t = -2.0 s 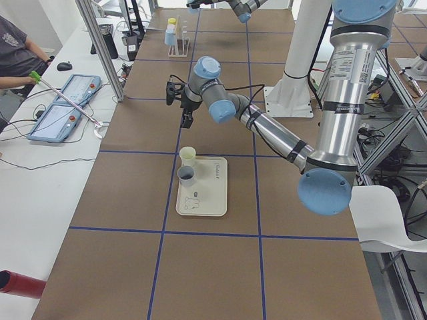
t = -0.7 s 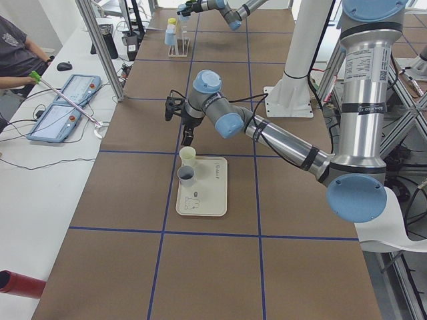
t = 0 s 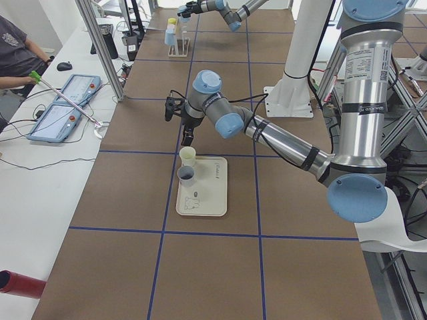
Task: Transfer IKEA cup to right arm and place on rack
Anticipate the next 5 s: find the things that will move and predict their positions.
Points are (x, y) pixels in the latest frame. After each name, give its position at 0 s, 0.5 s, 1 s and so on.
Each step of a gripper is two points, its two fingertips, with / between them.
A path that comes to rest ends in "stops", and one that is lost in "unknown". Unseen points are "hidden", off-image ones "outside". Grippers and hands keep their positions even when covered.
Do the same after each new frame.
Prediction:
light blue cup: (183, 15) (184, 18) (185, 21) (186, 26) stops
robot's left gripper: (183, 144)/(184, 126) (183, 145)/(184, 126) (183, 145)/(184, 126) (183, 144)/(184, 126) (183, 144)/(184, 125) (183, 148)/(184, 129) (186, 165)/(187, 146) (188, 181)/(187, 163) (184, 184)/(182, 166) (187, 188)/(185, 171) (186, 191)/(185, 180)
robot's right gripper: (177, 15)/(180, 9) (177, 16)/(180, 10) (178, 18)/(180, 12) (177, 19)/(180, 11) (177, 16)/(180, 8) (180, 6)/(183, 1) outside outside/(187, 6) (187, 2)/(188, 12) (189, 5)/(190, 15) (190, 6)/(191, 16)

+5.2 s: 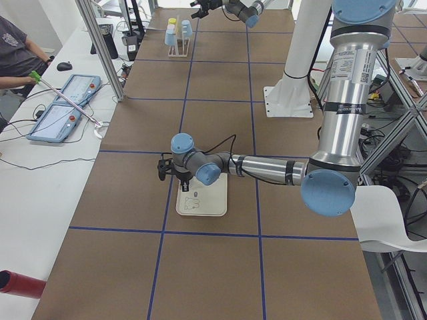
grey cup: (186, 176) (179, 170) (171, 163) hidden hidden hidden (183, 56) (188, 50) (195, 40) (203, 31) (206, 29)
robot's left gripper: (186, 192)/(185, 182) (188, 181)/(188, 180) (176, 173)/(176, 172) (159, 147)/(159, 147) (154, 113)/(154, 112) (165, 89)/(165, 88) (178, 69)/(178, 68) (199, 50)/(199, 50) (207, 42)/(207, 41) (206, 35)/(206, 35) (208, 35)/(207, 34)
robot's right gripper: (190, 6)/(191, 17) (190, 7)/(191, 17) (192, 9)/(193, 19) (195, 12)/(196, 24) (200, 14)/(201, 28) (204, 17)/(204, 31) (205, 17)/(206, 31) (207, 17)/(208, 33) (207, 17)/(209, 33) (205, 16)/(207, 32) (204, 16)/(206, 31)

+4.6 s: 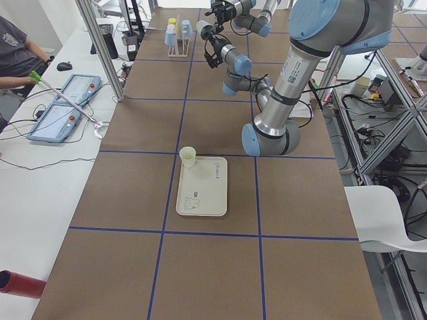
robot's left gripper: (206, 35)/(206, 34) (208, 35)/(208, 34) (211, 35)/(211, 35) (211, 34)/(211, 33) (212, 32)/(211, 32) (212, 32)/(212, 31) (212, 32)/(212, 32) (213, 32)/(212, 32) (213, 32)/(212, 32) (213, 34)/(211, 31) (216, 40)/(210, 27)

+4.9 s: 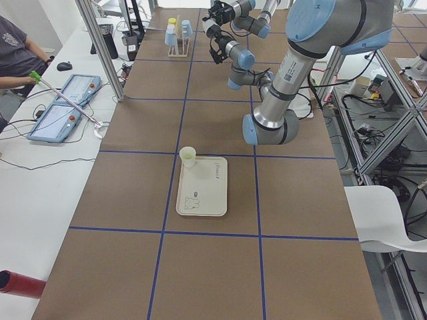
grey cup: (211, 27) (206, 24) (202, 22) (195, 18) (185, 13) (180, 9) (184, 5) (188, 2) (190, 4) (190, 10) (189, 16)
robot's left gripper: (215, 39)/(210, 27) (215, 40)/(209, 27) (213, 39)/(208, 26) (212, 40)/(206, 26) (209, 48)/(206, 33) (205, 53)/(204, 36) (200, 63)/(199, 45) (189, 76)/(188, 58) (179, 91)/(178, 72) (177, 96)/(175, 77) (177, 96)/(175, 77)
robot's right gripper: (202, 21)/(204, 32) (201, 19)/(203, 30) (197, 15)/(198, 26) (187, 11)/(188, 21) (175, 7)/(176, 15) outside/(174, 3) outside outside outside (182, 7)/(184, 2) (182, 15)/(184, 9)

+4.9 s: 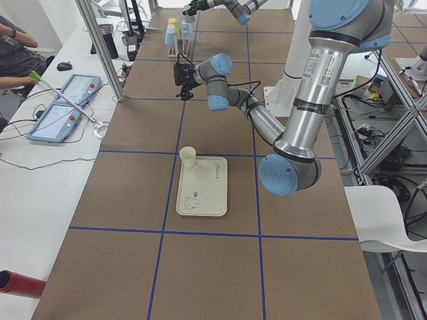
grey cup: (189, 15) (188, 20) (187, 26) stops
robot's right gripper: (182, 13)/(184, 8) (180, 18)/(182, 12) (179, 20)/(180, 14) (178, 20)/(180, 14) (177, 20)/(179, 14) (176, 20)/(178, 14) stops

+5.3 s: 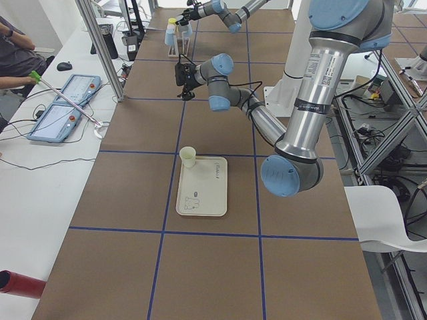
robot's left gripper: (178, 96)/(177, 77) (178, 96)/(177, 77) (179, 95)/(177, 76) (179, 94)/(177, 75) (179, 94)/(178, 75) (180, 97)/(179, 78) (177, 108)/(176, 89) (186, 132)/(185, 114) (194, 152)/(193, 135) (187, 161)/(186, 144) (187, 169)/(186, 153)
robot's right gripper: (175, 23)/(177, 18) (176, 23)/(178, 18) (176, 24)/(178, 18) (177, 24)/(179, 18) (177, 24)/(180, 16) (176, 20)/(179, 13) (181, 9)/(183, 7) (185, 4)/(187, 8) (188, 2)/(190, 12) (191, 4)/(193, 14) (192, 4)/(194, 15)

